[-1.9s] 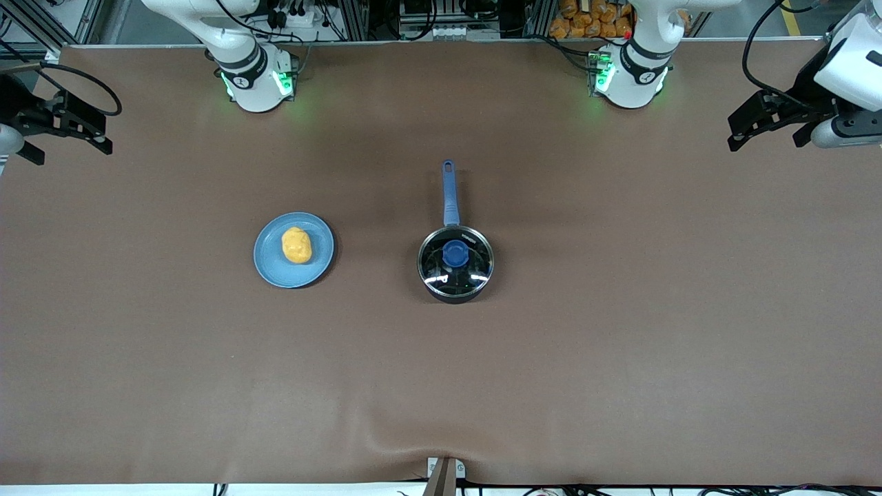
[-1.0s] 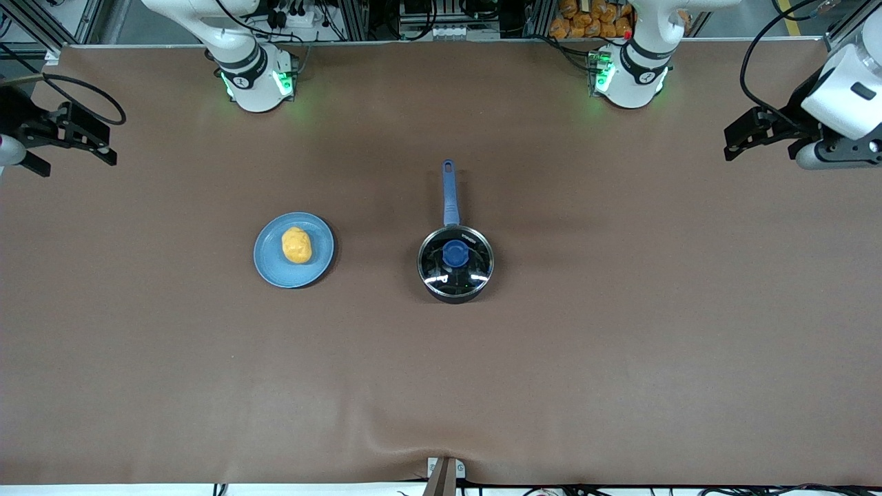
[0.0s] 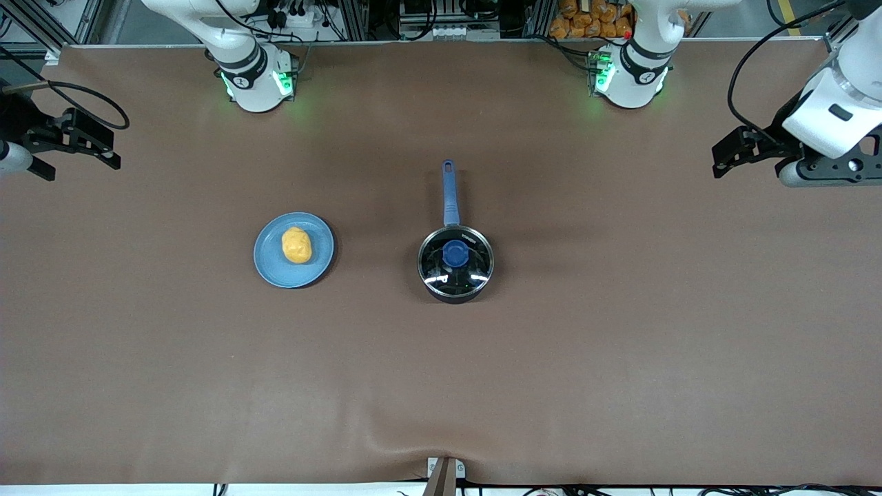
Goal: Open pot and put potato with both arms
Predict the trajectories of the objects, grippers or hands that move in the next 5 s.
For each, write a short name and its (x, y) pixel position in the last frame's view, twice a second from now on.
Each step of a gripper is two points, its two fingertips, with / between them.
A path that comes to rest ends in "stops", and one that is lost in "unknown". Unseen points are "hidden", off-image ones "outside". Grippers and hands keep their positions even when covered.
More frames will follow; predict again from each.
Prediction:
glass lid with blue knob: (456, 262) (456, 262) (456, 262) (456, 262) (456, 262) (456, 262) (456, 262) (456, 262) (458, 266) (506, 279) (579, 290)
robot's left gripper: (718, 174)/(775, 172) (678, 194)/(732, 194) (576, 205)/(627, 203) (491, 227)/(537, 226) (447, 245)/(491, 243) (440, 253)/(480, 253) (435, 251)/(472, 252) (441, 253)/(468, 253) (443, 255)/(468, 255) (482, 266)/(510, 264) (590, 284)/(622, 284)
robot's right gripper: (57, 175)/(117, 164) (60, 173)/(120, 166) (61, 171)/(121, 165) (63, 171)/(122, 164) (69, 171)/(128, 163) (69, 171)/(129, 163) (69, 171)/(129, 163) (70, 171)/(129, 163) (71, 172)/(130, 164) (100, 193)/(153, 186) (164, 216)/(209, 206)

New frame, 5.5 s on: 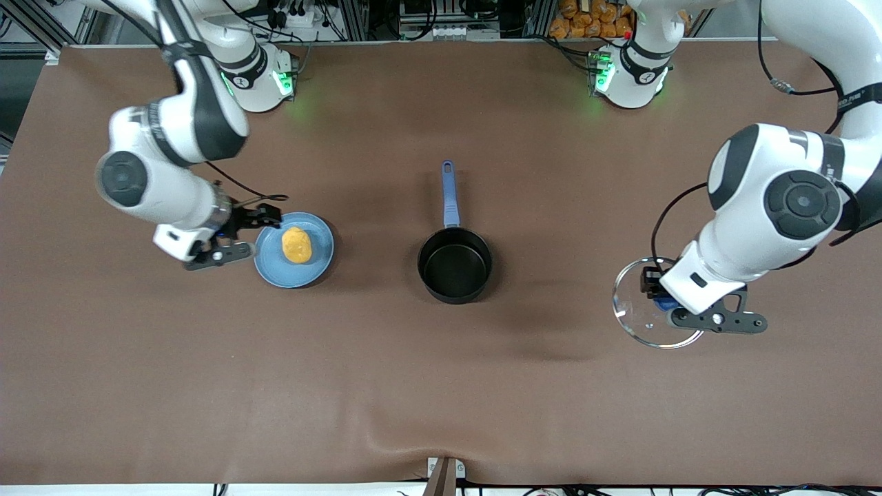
glass lid with blue knob: (660, 302) (679, 307) (676, 311) (664, 316) (651, 321) (641, 320) stops
yellow potato: (296, 245) (296, 245) (296, 245) (297, 247) (298, 250) (365, 250) (431, 251) (456, 259) (459, 266) stops
robot's left gripper: (651, 294)/(684, 296) (673, 299)/(705, 302) (669, 305)/(698, 308) (660, 307)/(688, 310) (648, 314)/(674, 318) (631, 311)/(655, 315) (640, 314)/(674, 320) (675, 317)/(723, 319) (681, 298)/(734, 299) (746, 251)/(809, 252) (732, 188)/(795, 187)
robot's right gripper: (235, 234)/(275, 224) (287, 240)/(322, 226) (283, 254)/(316, 239) (281, 257)/(309, 243) (286, 260)/(310, 248) (357, 255)/(385, 245) (433, 256)/(460, 248) (444, 262)/(470, 256) (443, 269)/(468, 263) (441, 269)/(477, 265) (436, 267)/(475, 265)

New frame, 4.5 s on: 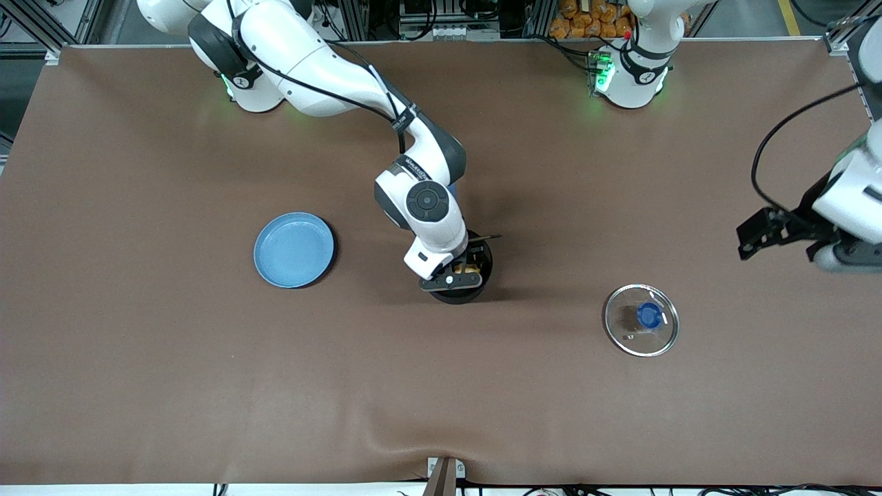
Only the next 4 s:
robot's left gripper: (745, 254)/(808, 255) (732, 191)/(795, 190) (744, 156)/(805, 152) (763, 144)/(823, 138) (741, 141)/(801, 136) (730, 141)/(790, 137) (729, 149)/(790, 145) (728, 153)/(788, 149) (722, 156)/(781, 153)
robot's right gripper: (441, 269)/(476, 265) (437, 267)/(476, 265) (368, 278)/(411, 284) (237, 285)/(278, 303) (139, 258)/(186, 270) (58, 180)/(111, 190) (74, 168)/(132, 176) stops

